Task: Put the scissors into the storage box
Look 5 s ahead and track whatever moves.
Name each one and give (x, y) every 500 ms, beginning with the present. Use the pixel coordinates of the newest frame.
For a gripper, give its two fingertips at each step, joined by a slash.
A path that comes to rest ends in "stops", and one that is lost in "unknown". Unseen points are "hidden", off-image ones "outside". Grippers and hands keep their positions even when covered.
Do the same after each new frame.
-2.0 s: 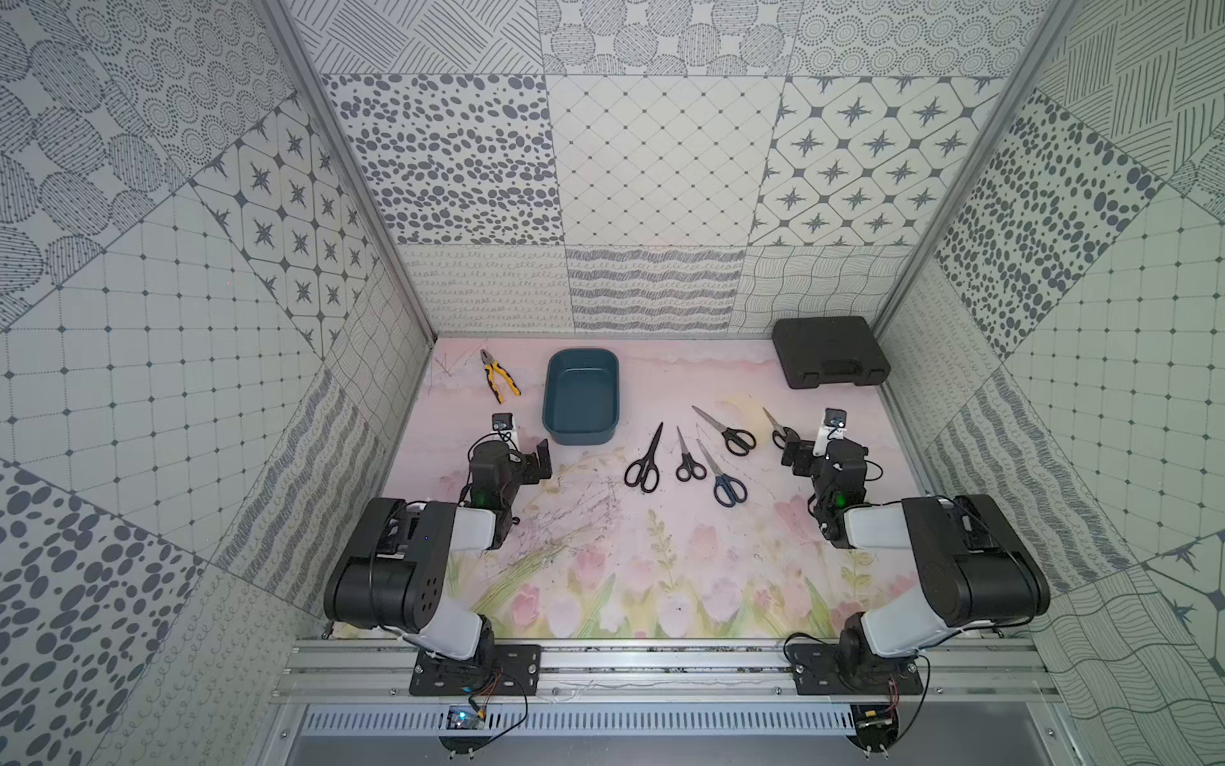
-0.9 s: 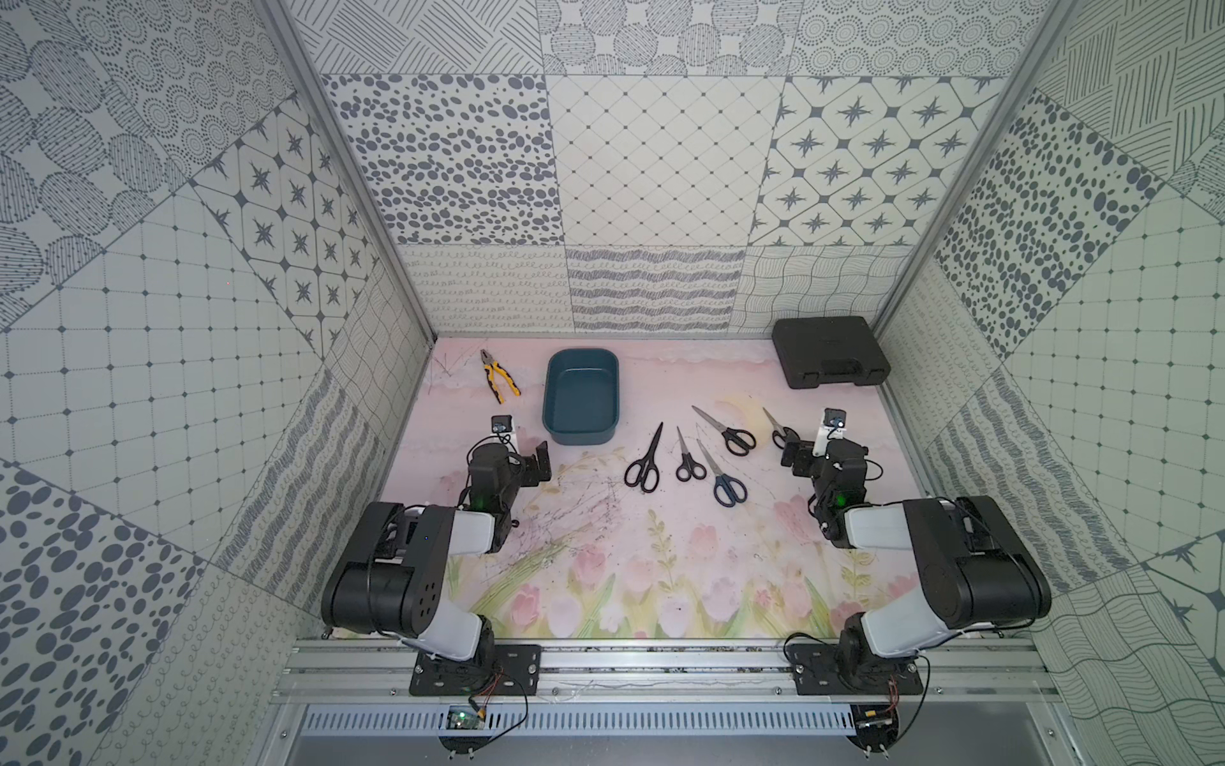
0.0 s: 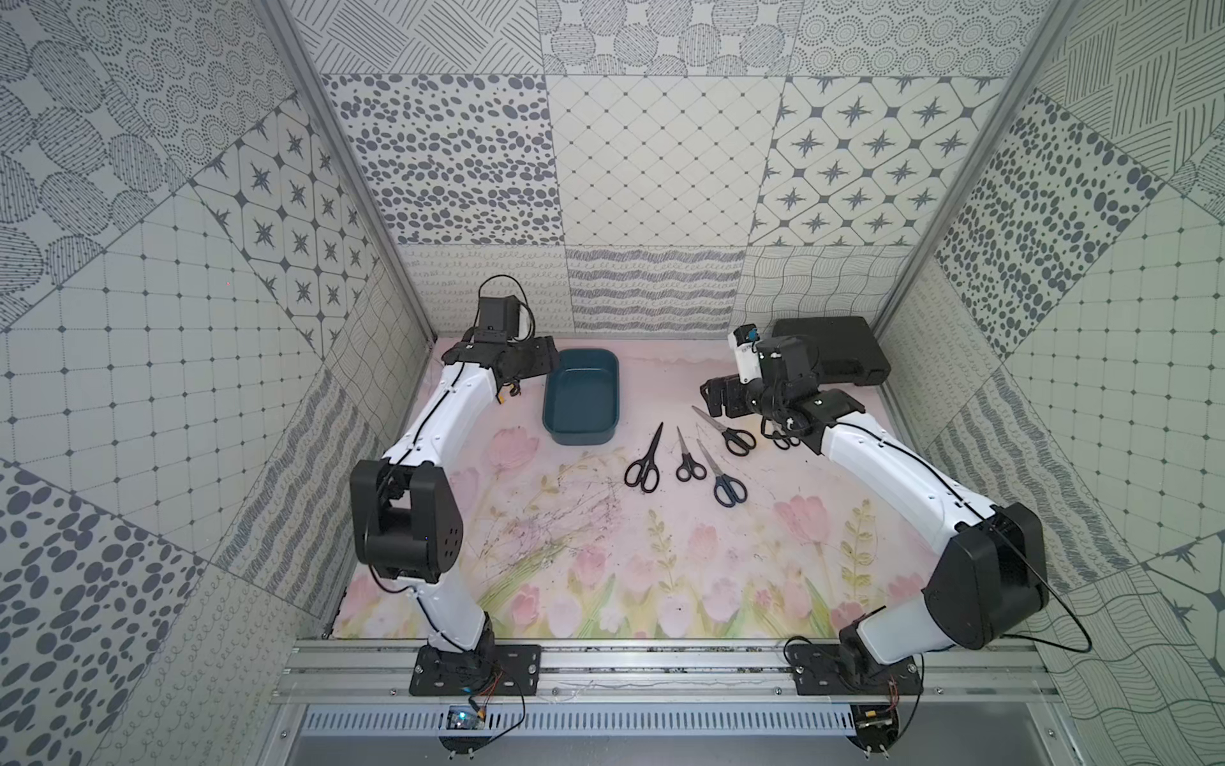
teal storage box: (582, 396) (582, 396) (588, 396) (576, 426) (565, 456) (569, 469) stops
left gripper: (553, 347)/(555, 368) (567, 393)/(542, 396) (559, 412)/(547, 412) (545, 440)/(533, 440) (530, 469)/(519, 469) (534, 483)/(523, 483) (542, 465)/(505, 467) (612, 434)/(578, 433) (679, 461)/(643, 457) (667, 468)/(633, 463) (662, 473)/(630, 467)
right gripper: (702, 387)/(712, 414) (689, 410)/(701, 437) (681, 417)/(693, 444) (682, 423)/(694, 449) (683, 429)/(695, 454) (678, 433)/(691, 458) (680, 431)/(691, 456) (714, 427)/(718, 455) (710, 455)/(720, 486) (702, 475)/(720, 508) (711, 467)/(723, 504)

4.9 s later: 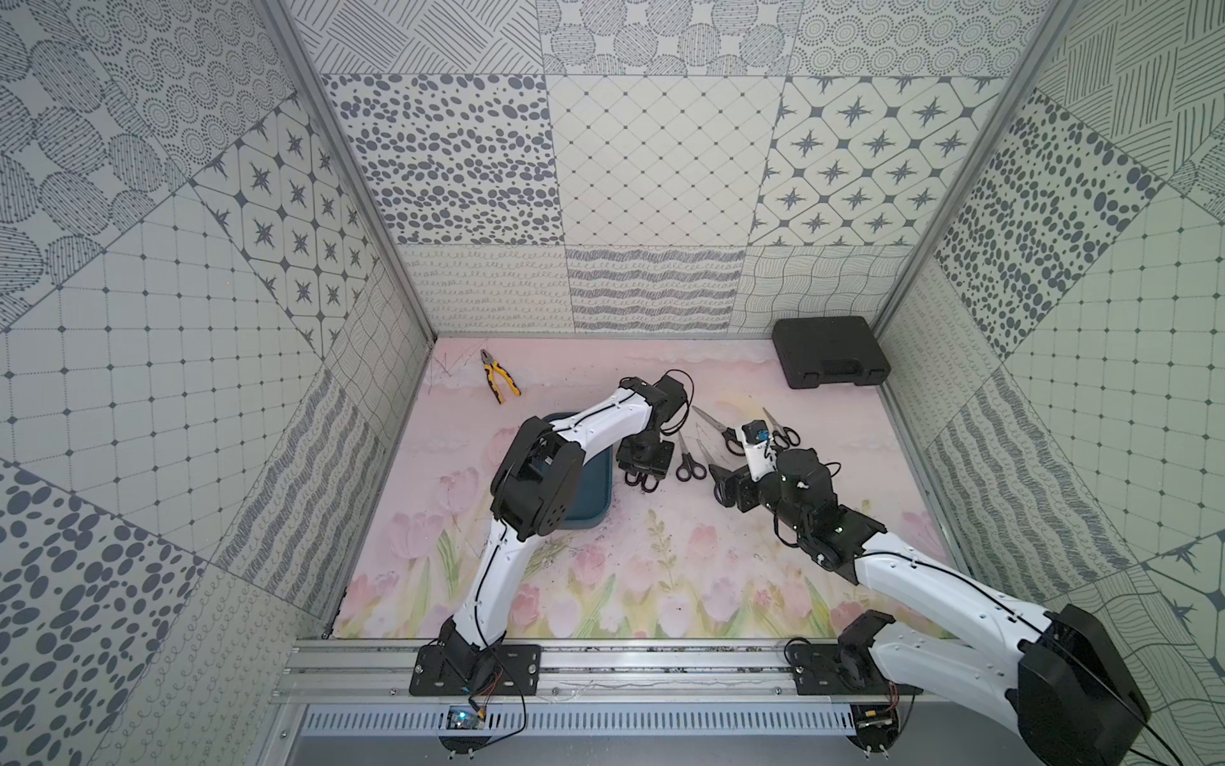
large all-black scissors: (645, 462) (645, 462) (645, 462) (645, 462) (645, 462) (644, 462) (647, 447) (590, 455) (567, 481) stops
left gripper: (662, 473)/(630, 467) (662, 473)/(632, 467) (658, 473)/(627, 467) (658, 466)/(627, 460) (656, 468)/(630, 464) (651, 469)/(636, 466) (650, 455)/(640, 453) (592, 463)/(582, 463) (574, 483)/(557, 483) (619, 460)/(593, 459) (694, 457)/(668, 455)
right gripper: (710, 467)/(723, 504) (712, 465)/(723, 504) (711, 467)/(723, 504) (710, 467)/(723, 504) (710, 467)/(723, 504) (711, 466)/(723, 504) (710, 466)/(722, 504) (687, 474)/(704, 511) (670, 474)/(688, 509) (693, 459)/(702, 492) (740, 459)/(741, 490)

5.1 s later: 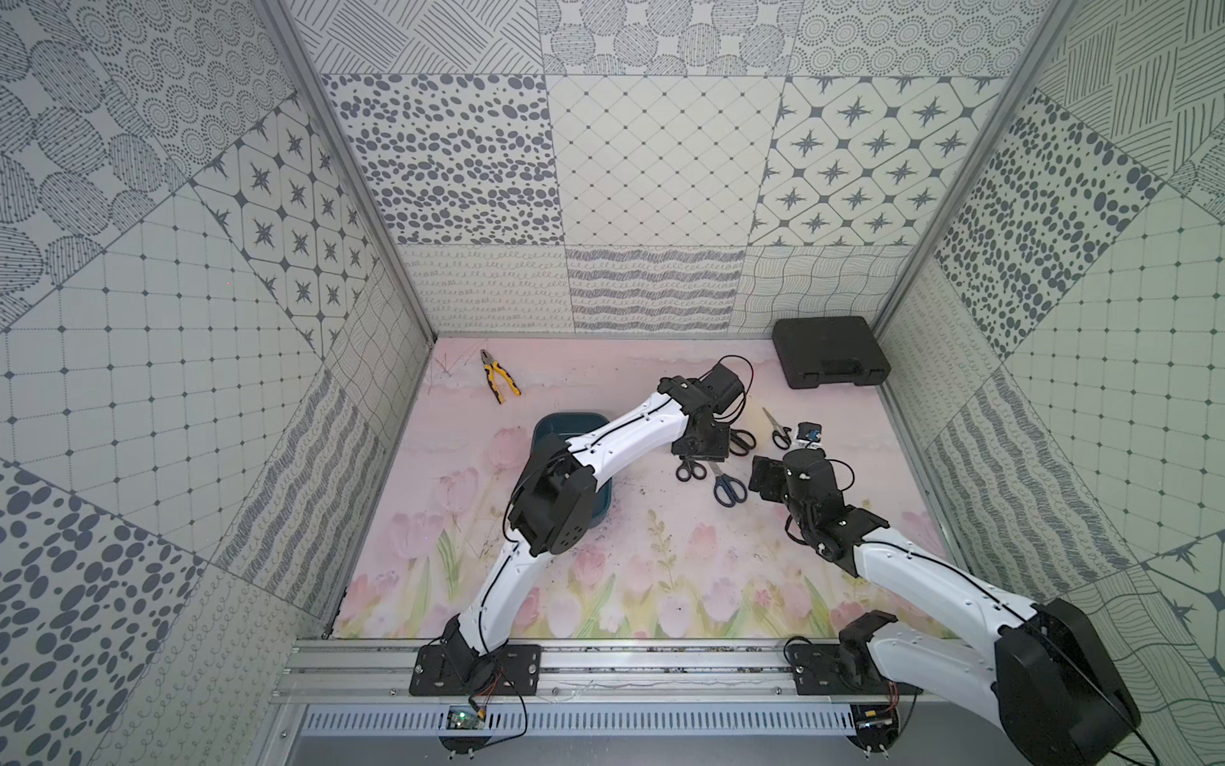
small black-handled scissors: (687, 460) (687, 460) (689, 458) (687, 458) (667, 461) (664, 462) (664, 462) (648, 457) (606, 447) (553, 475) (559, 479)
left gripper: (716, 458)/(689, 456) (709, 464)/(684, 462) (700, 469)/(685, 467) (692, 464)/(682, 464) (673, 467)/(661, 467) (675, 466)/(654, 464) (673, 467)/(659, 465) (654, 464)/(644, 462) (614, 456)/(604, 454) (559, 483)/(549, 483) (567, 483)/(551, 483)
right gripper: (754, 460)/(752, 490) (751, 463)/(749, 493) (749, 463)/(748, 494) (747, 463)/(747, 494) (745, 462)/(745, 494) (743, 463)/(743, 494) (743, 463)/(743, 494) (737, 466)/(739, 496) (723, 471)/(731, 502) (699, 481)/(712, 513) (698, 476)/(711, 509)

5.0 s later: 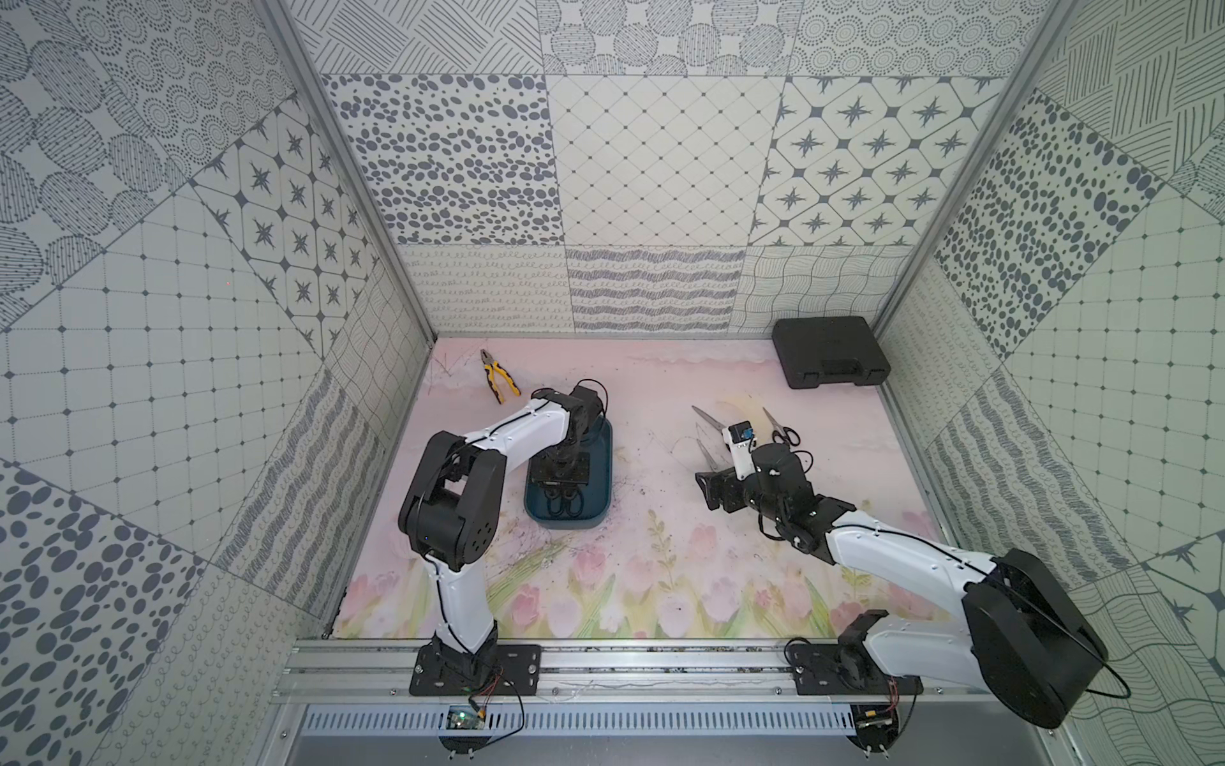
teal storage box: (569, 469) (569, 469) (569, 469) (576, 464) (595, 459) stops
large all-black scissors: (567, 490) (567, 490) (567, 490) (574, 485) (592, 479) (597, 477) (597, 477) (597, 477) (597, 477) (597, 477) hidden
small black-handled scissors: (559, 479) (559, 481) (559, 481) (564, 475) (584, 469) (590, 467) (590, 467) (590, 467) (590, 467) (590, 467) hidden
blue-handled scissors: (723, 479) (723, 479) (723, 479) (723, 479) (725, 474) (724, 473) (683, 446) (621, 457) (606, 466) (610, 467) hidden
left gripper: (569, 484)/(553, 484) (552, 458)/(524, 461) (538, 477)/(517, 479) (541, 475)/(529, 477) (560, 469)/(548, 469) (577, 457)/(548, 457) (572, 456)/(564, 475) (590, 481)/(569, 517) (606, 490)/(575, 528) (617, 489)/(584, 525) (668, 497)/(629, 524)
right gripper: (697, 477)/(710, 509) (713, 471)/(725, 500) (718, 473)/(731, 498) (720, 480)/(729, 496) (723, 481)/(732, 489) (722, 481)/(731, 485) (683, 455)/(692, 456) (618, 466)/(628, 466) (626, 457)/(636, 464) (672, 427)/(681, 445) (722, 409)/(728, 432)

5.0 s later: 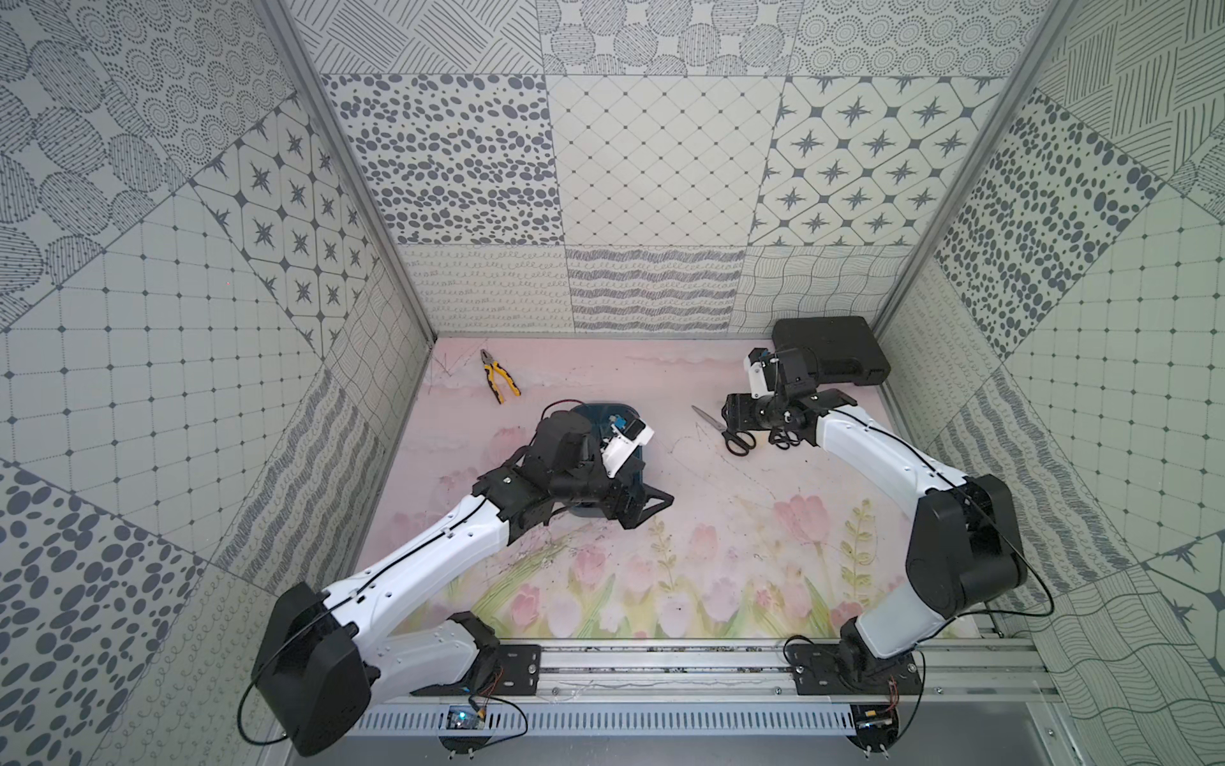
large black-handled steel scissors: (727, 433) (727, 433) (727, 433) (727, 431) (727, 433) (710, 438) (656, 435) (634, 449) (612, 463) hidden hidden
left gripper: (674, 498)/(634, 525) (737, 502)/(695, 523) (727, 504)/(685, 527) (722, 502)/(682, 527) (719, 503)/(679, 527) (688, 490)/(655, 520) (623, 463)/(607, 496) (605, 463)/(593, 496) (588, 463)/(579, 496) (639, 467)/(618, 501) (725, 478)/(684, 511)
right gripper: (725, 408)/(731, 431) (729, 421)/(741, 437) (731, 425)/(743, 440) (728, 432)/(738, 440) (725, 441)/(734, 442) (707, 445)/(717, 445) (655, 443)/(666, 444) (630, 454)/(642, 459) (604, 464)/(618, 474) (665, 444)/(677, 459) (762, 413)/(770, 432)

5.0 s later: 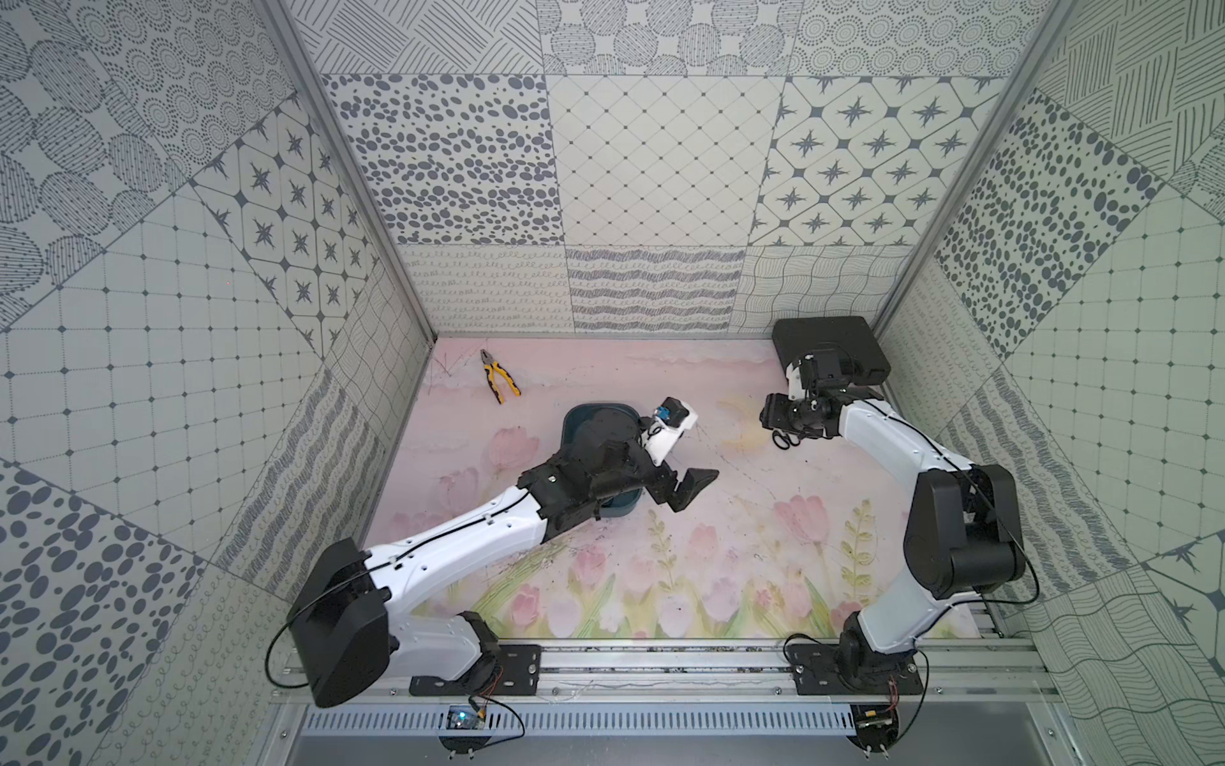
small black-handled scissors: (781, 431) (781, 431) (781, 430) (782, 428) (783, 427) (771, 436) (746, 452) (732, 457) stops
left gripper: (720, 473)/(680, 507) (765, 522)/(717, 542) (762, 529)/(712, 548) (759, 528)/(710, 548) (752, 524)/(706, 545) (724, 504)/(686, 531) (690, 475)/(663, 511) (673, 462)/(651, 502) (667, 462)/(646, 502) stops
right gripper: (762, 412)/(769, 431) (771, 424)/(783, 438) (776, 424)/(788, 435) (777, 429)/(787, 434) (779, 431)/(789, 433) (767, 439)/(776, 440) (741, 451)/(754, 452) (722, 450)/(743, 452) stops

